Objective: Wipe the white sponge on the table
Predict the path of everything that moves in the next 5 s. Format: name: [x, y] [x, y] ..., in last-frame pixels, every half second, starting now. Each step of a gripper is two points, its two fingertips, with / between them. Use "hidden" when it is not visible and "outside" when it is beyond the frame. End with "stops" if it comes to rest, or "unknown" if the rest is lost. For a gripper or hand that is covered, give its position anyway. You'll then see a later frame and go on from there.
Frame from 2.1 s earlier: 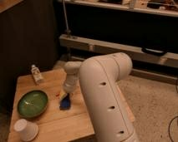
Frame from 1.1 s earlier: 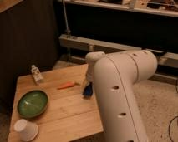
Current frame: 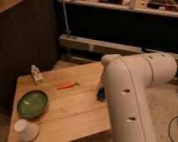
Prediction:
blue and white sponge: [102, 94] [105, 101] [105, 108] [100, 118] [89, 122] [87, 123] [82, 122] [74, 117] [74, 111] [75, 108] [81, 95]
robot's right gripper: [103, 89]/[104, 89] [107, 96]/[108, 96] [106, 104]/[107, 104] [101, 113]/[102, 113] [90, 117]/[91, 117] [88, 119]/[89, 119] [83, 117]/[84, 117] [72, 112]/[73, 112] [74, 107]/[75, 107] [75, 104]/[76, 103] [81, 90]/[82, 89]

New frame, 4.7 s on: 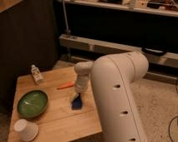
blue and white sponge: [77, 102] [83, 90] [92, 91] [95, 95] [98, 99] [100, 104] [102, 109] [104, 114] [100, 121] [100, 123] [97, 123]
robot's right gripper: [77, 99]/[78, 98] [84, 86]/[85, 86] [92, 86]/[93, 86] [97, 89]/[98, 89] [99, 95]/[100, 95] [100, 100]/[101, 100] [102, 105]/[103, 105] [105, 110]/[106, 110] [100, 116]/[101, 116] [100, 118]/[101, 117] [97, 118]/[98, 118]

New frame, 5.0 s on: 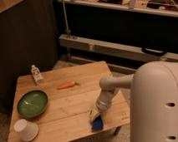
blue and white sponge: [97, 123] [87, 124] [80, 122] [81, 113] [82, 104] [86, 99] [93, 97] [100, 97] [103, 99] [106, 103] [108, 110]
robot's right gripper: [97, 118]/[98, 118] [81, 121]/[82, 121] [79, 116]/[80, 115] [79, 103]/[79, 103] [79, 99]/[80, 99] [84, 93]/[85, 93] [94, 92]/[94, 92] [100, 92]/[101, 92] [103, 94]/[104, 94] [106, 99]/[107, 99] [109, 105]/[110, 105]

